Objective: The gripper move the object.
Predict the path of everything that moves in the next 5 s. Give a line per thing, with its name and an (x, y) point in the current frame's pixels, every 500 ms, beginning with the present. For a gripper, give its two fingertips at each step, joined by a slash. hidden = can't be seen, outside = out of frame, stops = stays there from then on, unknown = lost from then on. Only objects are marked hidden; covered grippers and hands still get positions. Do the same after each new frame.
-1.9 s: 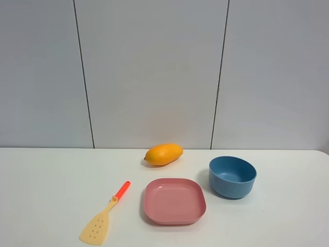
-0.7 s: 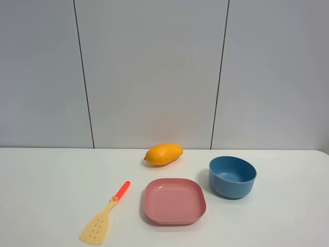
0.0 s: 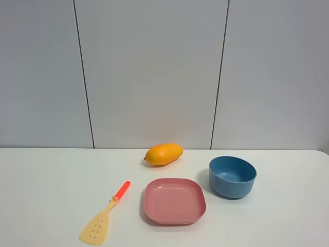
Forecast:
black robot gripper: outside outside outside outside outside outside (161, 131)/(159, 129) (172, 153)/(166, 147) (176, 156)/(167, 147) (175, 159)/(165, 149) (173, 162)/(163, 152)

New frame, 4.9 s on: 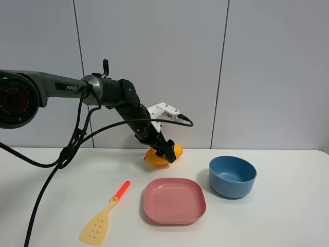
orange papaya: (164, 154) (164, 155) (163, 155) (151, 95) (205, 93) (247, 119) (249, 192) (255, 201) (259, 212) (261, 214) (258, 215)
black robot gripper: (173, 161)/(163, 151) (171, 163)/(162, 154) (169, 166)/(161, 156) (158, 107)/(152, 101) (212, 111)/(203, 102) (252, 140)/(242, 127) (250, 213)/(245, 194) (256, 222)/(249, 203) (259, 232)/(253, 213) (261, 234)/(254, 215) (259, 233)/(252, 212)

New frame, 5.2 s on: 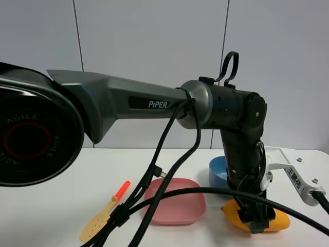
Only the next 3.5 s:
black robot gripper: (258, 232)/(251, 211) (259, 154)/(253, 148) (176, 3)/(175, 1) outside outside outside outside outside

